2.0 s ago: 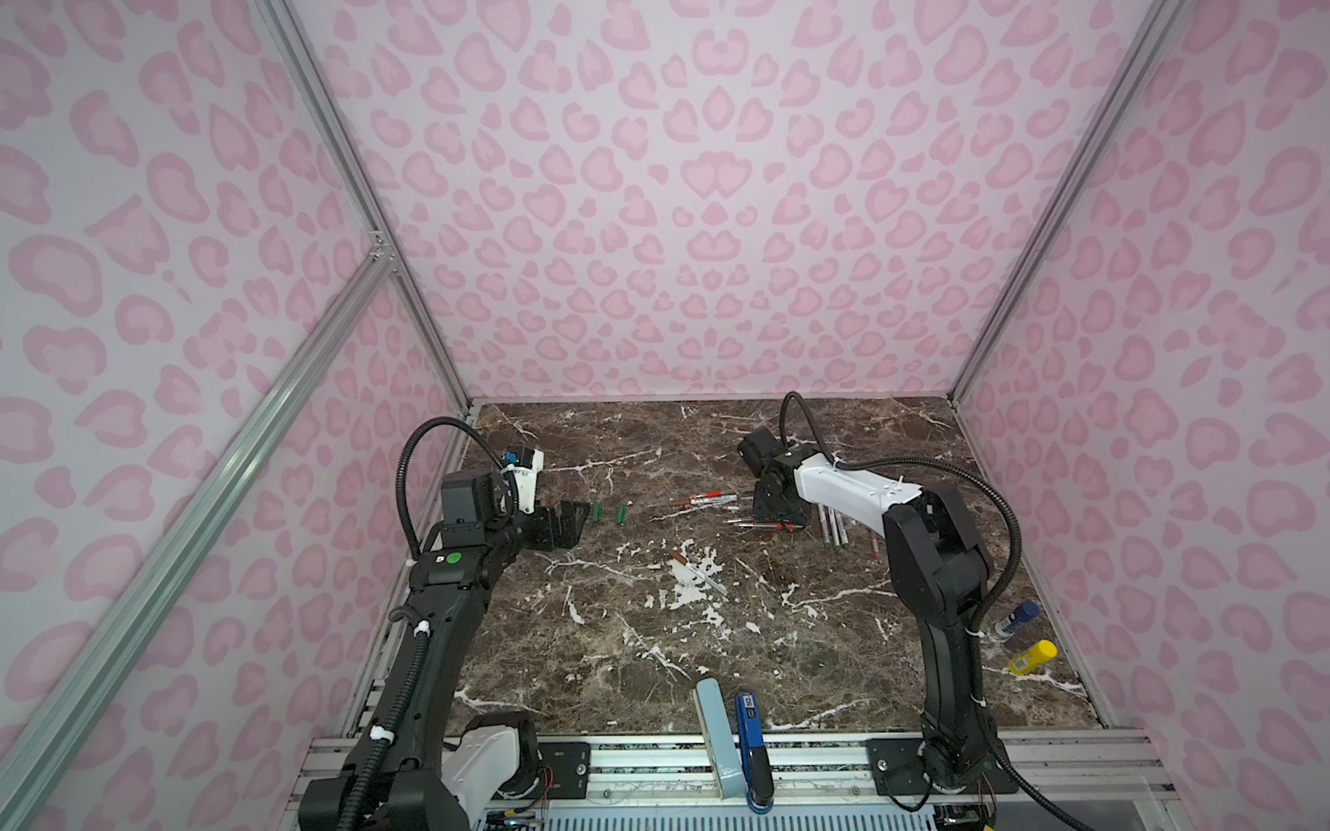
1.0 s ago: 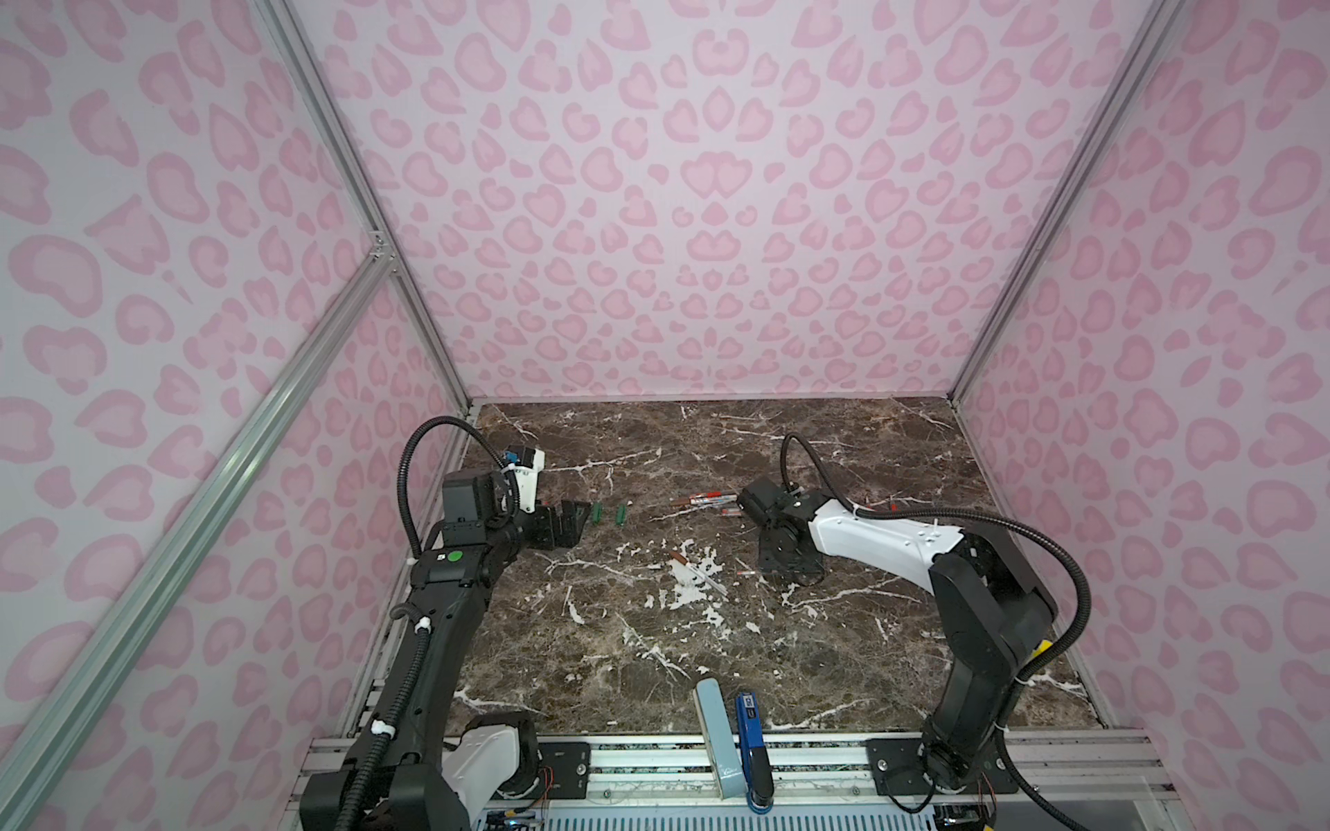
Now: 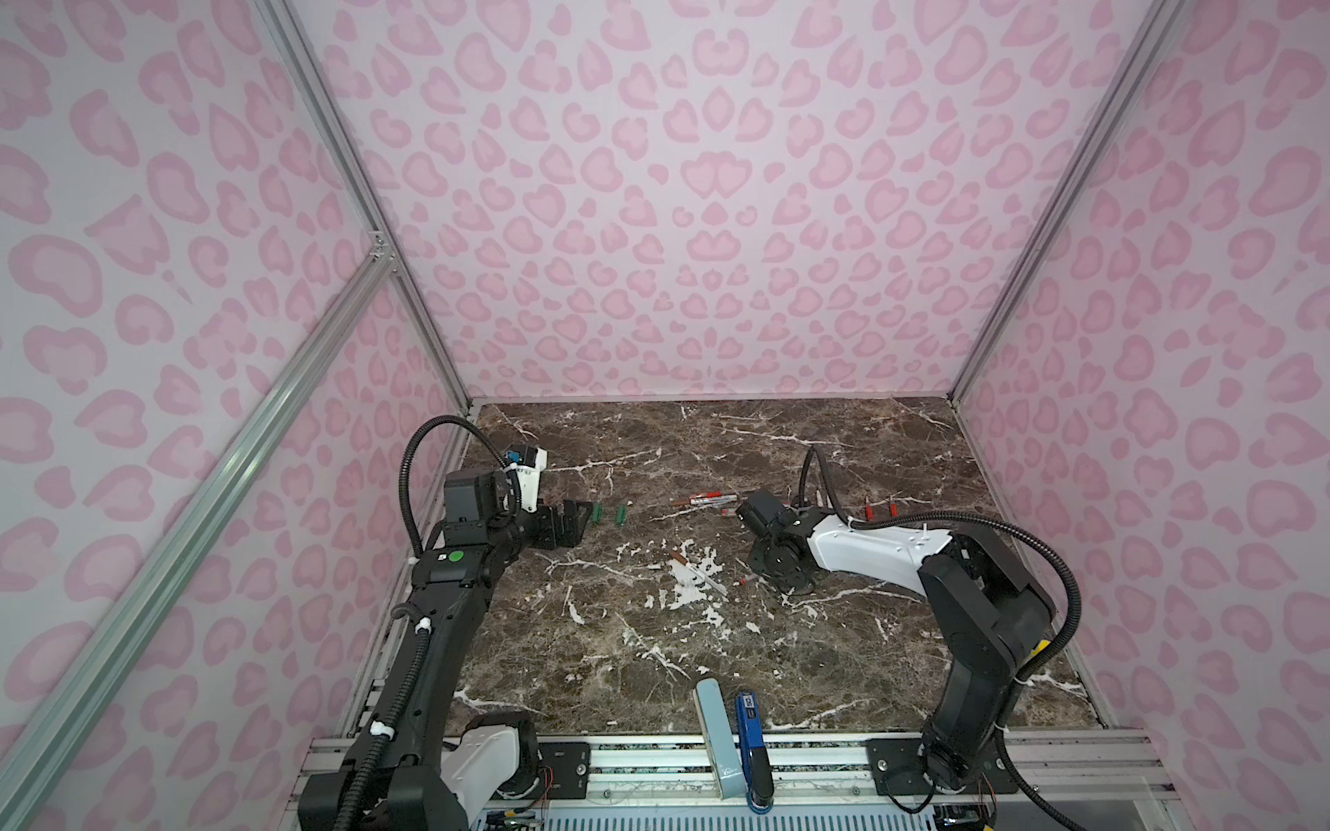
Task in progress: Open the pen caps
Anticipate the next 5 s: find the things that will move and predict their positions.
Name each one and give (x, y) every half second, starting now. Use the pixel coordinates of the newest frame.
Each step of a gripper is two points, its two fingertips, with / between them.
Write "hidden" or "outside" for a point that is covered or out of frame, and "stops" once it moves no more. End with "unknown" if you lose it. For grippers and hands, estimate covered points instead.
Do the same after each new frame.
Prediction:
red pen: (785, 569) (773, 554) (721, 513) (641, 536) (624, 544) (620, 537) (631, 559) (681, 562) (770, 539) (834, 542) (858, 546)
clear red pen cap: hidden hidden (717, 484) (628, 505) (615, 514) (614, 505) (594, 494) (563, 470) (553, 478) hidden hidden
left gripper: (592, 505)/(582, 536) (595, 504)/(583, 535) (610, 502)/(593, 531) (629, 506)/(611, 527) (624, 502)/(613, 516) (618, 502)/(614, 508) (599, 491)/(595, 497) (566, 471)/(564, 478) (558, 482)/(556, 490) (565, 494)/(560, 500) (564, 497)/(558, 504)
right gripper: (777, 582)/(790, 586) (768, 565)/(777, 568) (721, 525)/(724, 535) (638, 542)/(644, 551) (618, 546)/(625, 557) (609, 546)/(618, 557) (623, 559)/(630, 568) (675, 561)/(681, 570) (763, 538)/(769, 548) (826, 542)/(832, 552) (850, 546)/(856, 556)

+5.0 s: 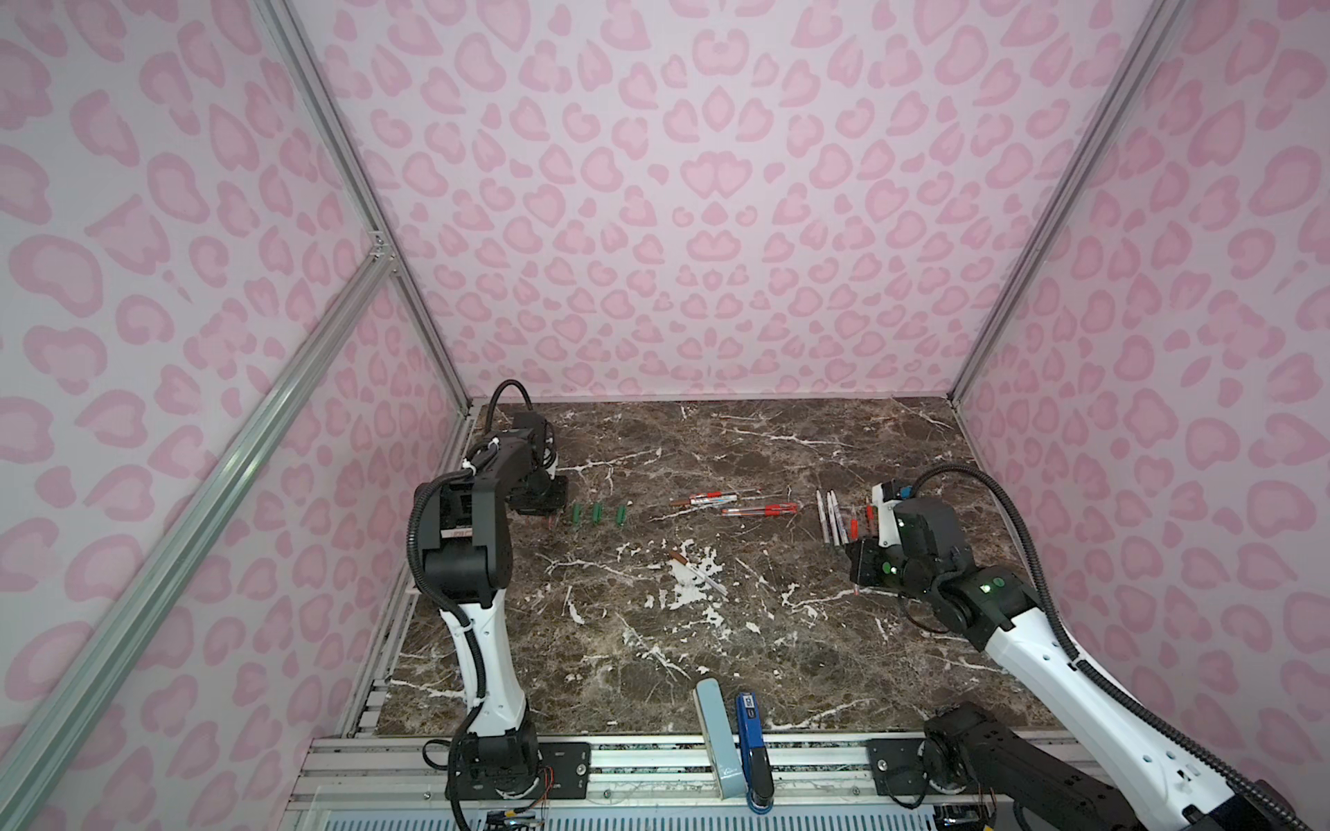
red pen: (856, 546) (883, 538) (894, 532) (885, 523) (883, 530) (883, 530) (883, 530) (883, 530) hidden hidden (883, 530)
red pen: (763, 513) (763, 513) (763, 513) (763, 513) (763, 513) (763, 513) (763, 513) (762, 515) (761, 521) (761, 531) (761, 542)
left gripper: (563, 499)/(557, 505) (569, 470)/(565, 497) (591, 504)/(584, 535) stops
right gripper: (848, 546)/(854, 557) (875, 542)/(881, 553) (884, 529)/(891, 537) (878, 512)/(887, 516) (875, 521)/(886, 524) (863, 515)/(881, 519) (802, 497)/(822, 500) (746, 496)/(769, 498) (743, 515)/(765, 517) (746, 525)/(766, 528) (749, 535)/(767, 539)

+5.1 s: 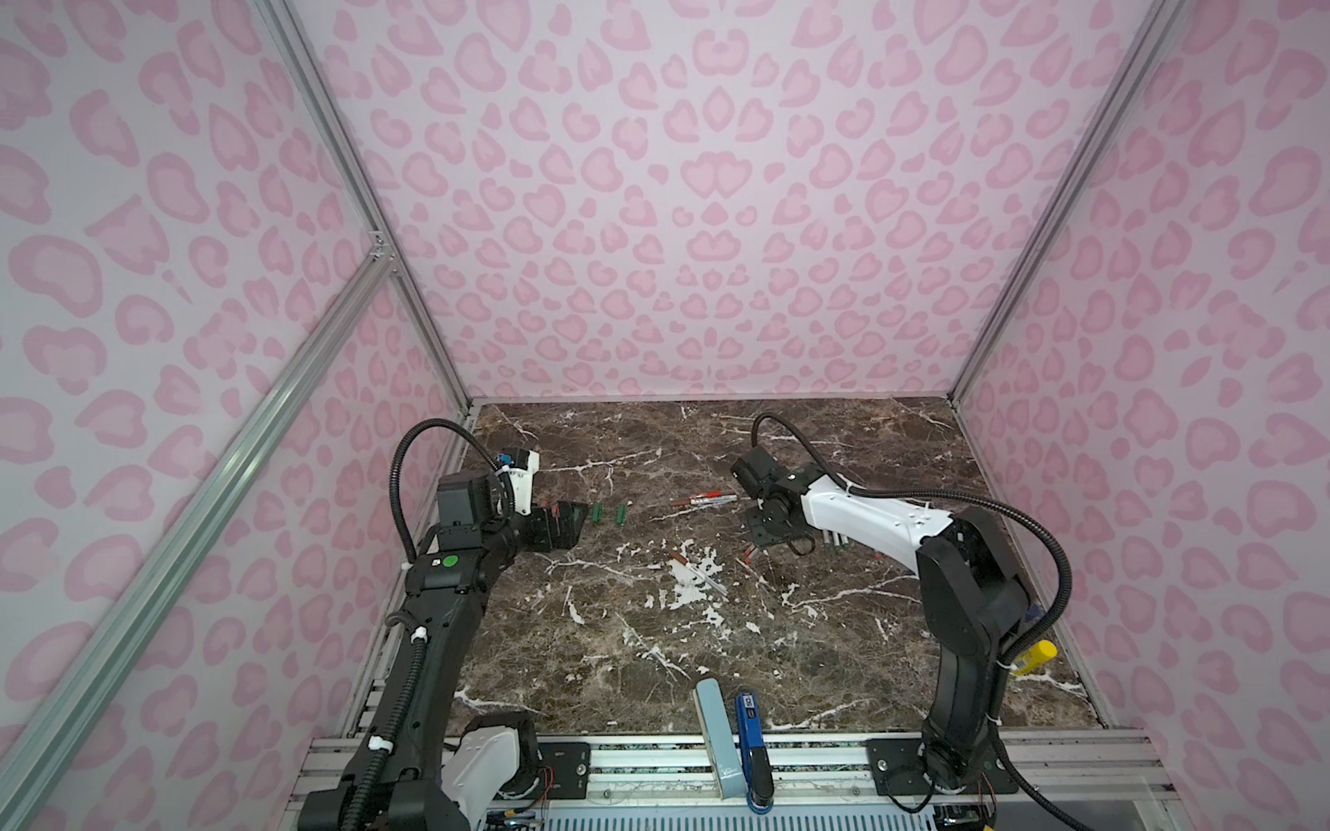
red pen: (761, 544) (766, 539) (774, 540) (783, 545) (754, 544) (683, 542) (644, 547) (632, 548) (637, 555) (683, 579) (762, 543)
clear red pen cap: hidden hidden hidden hidden (750, 515) (674, 513) (632, 516) (624, 516) (610, 504) (556, 472) (530, 480)
left gripper: (588, 505)/(578, 538) (588, 504)/(578, 537) (588, 502)/(578, 536) (590, 501)/(579, 535) (601, 503)/(586, 534) (624, 510)/(603, 535) (633, 512)/(617, 530) (628, 510)/(620, 520) (613, 500)/(609, 507) (558, 467)/(555, 476) (529, 479)/(529, 487)
right gripper: (750, 538)/(767, 542) (766, 534)/(780, 538) (768, 537)/(781, 541) (774, 545)/(786, 549) (748, 543)/(757, 550) (678, 540)/(685, 550) (638, 546)/(644, 556) (625, 549)/(632, 558) (627, 560)/(635, 568) (674, 579)/(681, 588) (752, 543)/(760, 553)

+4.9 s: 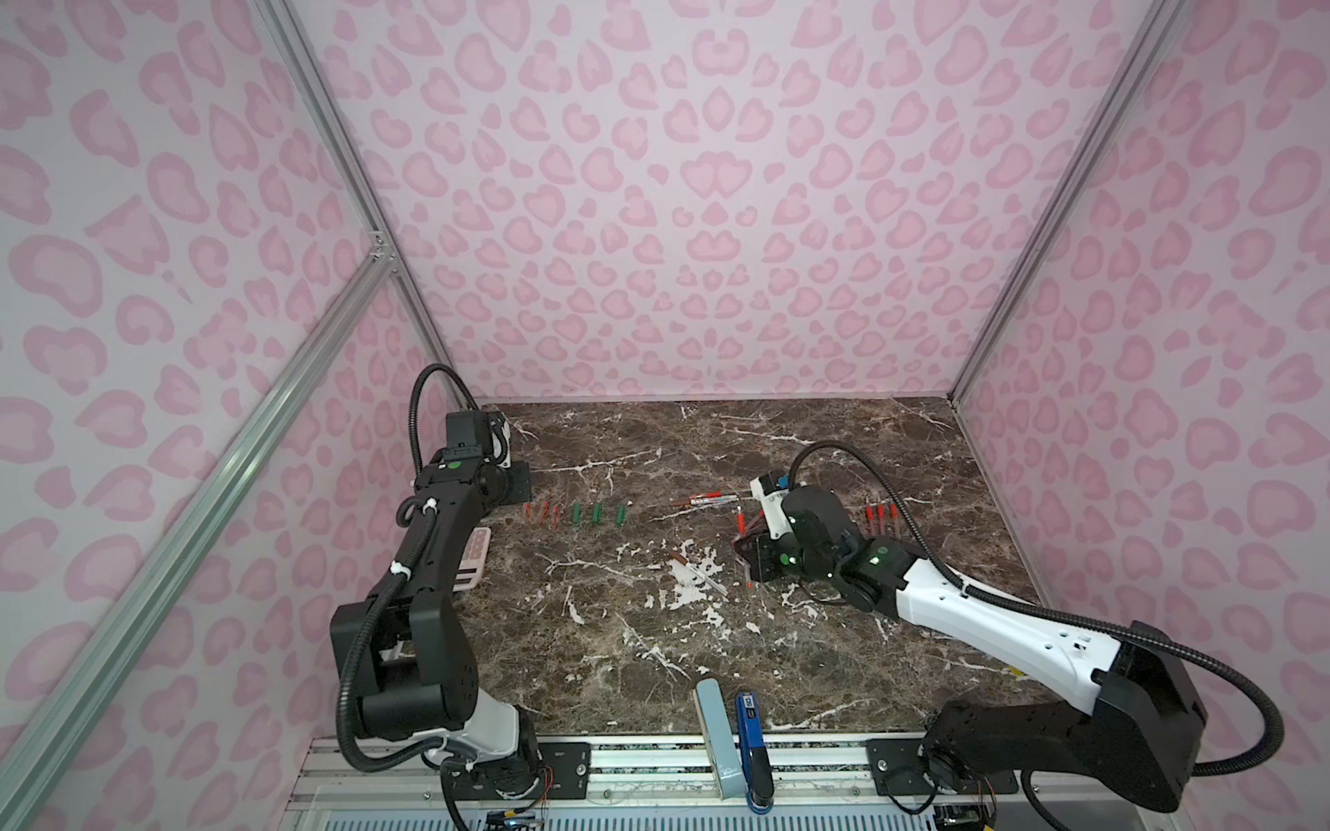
red pen: (746, 542) (827, 546) (854, 548) (881, 536) (889, 526) (870, 522) stops
clear red pen cap: (530, 480) hidden hidden (519, 513) (519, 513) hidden hidden hidden hidden hidden hidden
left gripper: (530, 476)/(530, 484) (526, 490)/(524, 499) (528, 497)/(522, 507) (535, 475)/(531, 503) (560, 488)/(555, 520) (584, 507)/(572, 540) stops
right gripper: (736, 542)/(744, 553) (817, 546)/(823, 555) (844, 546)/(852, 557) (870, 537)/(878, 547) (883, 524)/(891, 530) (866, 516)/(876, 521) (852, 517)/(869, 522) (850, 502)/(870, 508) (782, 492)/(803, 498) (746, 510)/(767, 515) (747, 529)/(762, 531)

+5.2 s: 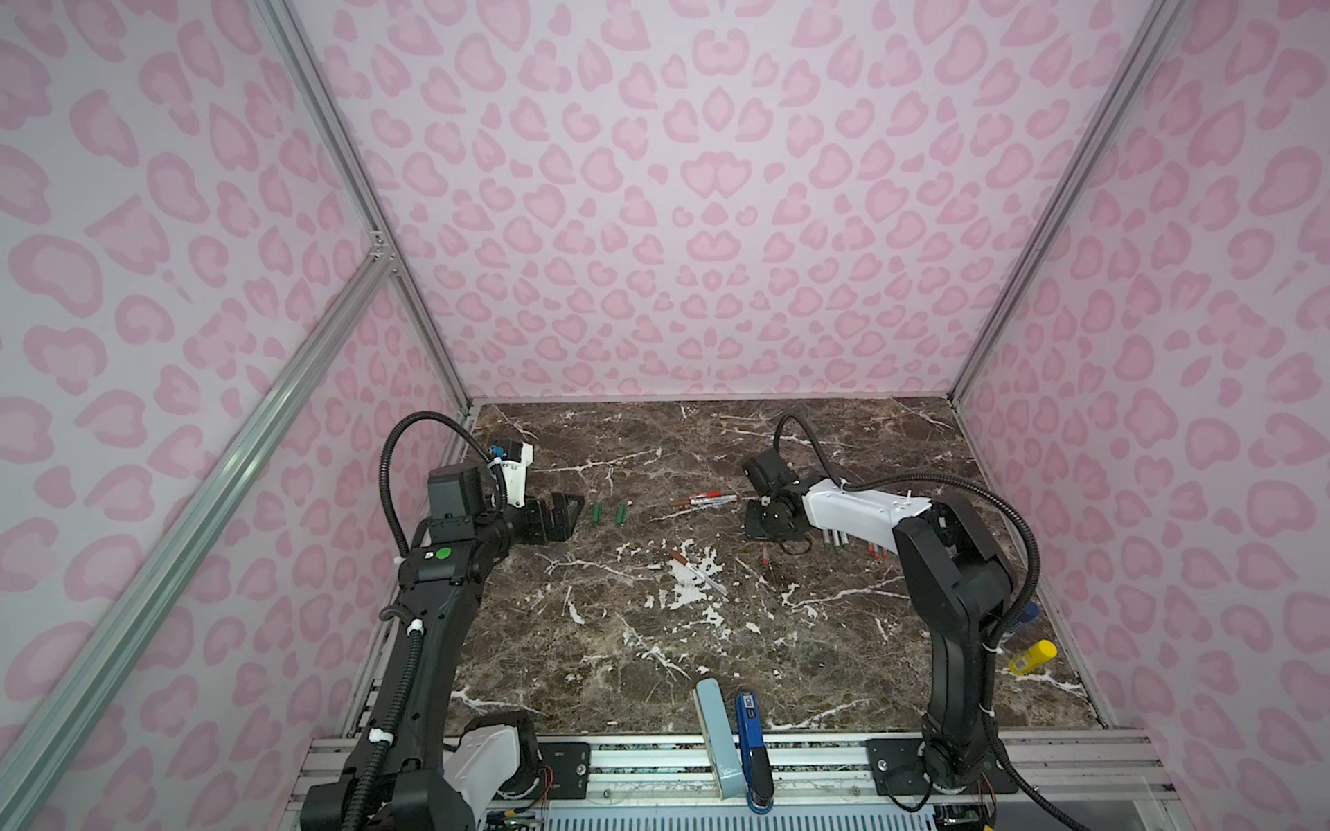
red pen: (761, 538) (728, 535) (663, 531) (635, 541) (628, 542) (625, 544) (667, 582) (739, 564) (811, 547) (845, 541) (854, 540)
clear red pen cap: hidden (713, 505) (650, 502) (622, 512) (615, 511) (615, 511) (594, 472) hidden hidden hidden (559, 515)
left gripper: (584, 497)/(572, 532) (598, 498)/(580, 530) (622, 504)/(602, 530) (628, 502)/(610, 521) (625, 501)/(617, 511) (621, 503)/(615, 511) (598, 474)/(594, 480) (587, 483)/(582, 490) (576, 493)/(570, 501) (572, 498)/(565, 506) (573, 486)/(567, 506)
right gripper: (750, 536)/(763, 538) (724, 536)/(731, 545) (661, 536)/(667, 546) (631, 541)/(638, 551) (624, 542)/(630, 553) (617, 546)/(625, 557) (657, 582)/(665, 592) (729, 563)/(737, 573) (800, 544)/(809, 554) (833, 537)/(841, 548) (842, 537)/(850, 547)

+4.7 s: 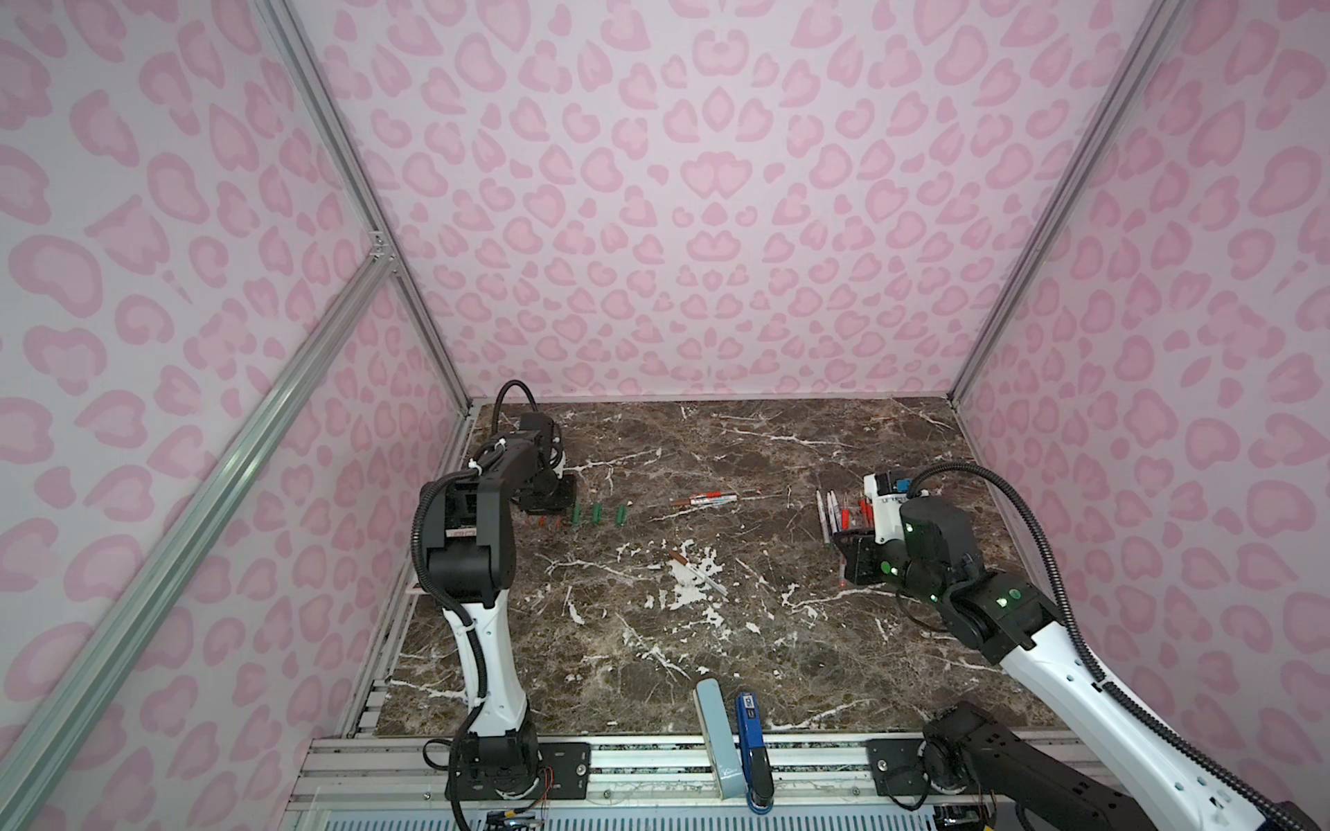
red pen: (848, 542) (858, 538) (888, 528) (913, 520) (914, 524) (915, 527) (917, 530) (917, 531) (917, 532) hidden hidden
left gripper: (572, 499)/(565, 507) (574, 478)/(567, 505) (582, 494)/(575, 524) (588, 507)/(581, 540) (586, 505)/(579, 539) (585, 504)/(576, 539) stops
right gripper: (835, 538)/(844, 548) (846, 536)/(854, 546) (877, 521)/(886, 529) (902, 510)/(913, 516) (902, 514)/(916, 520) (902, 518)/(920, 524) (892, 515)/(912, 522) (843, 485)/(861, 495) (794, 455)/(811, 467) (772, 469)/(789, 479) (751, 483)/(767, 490)

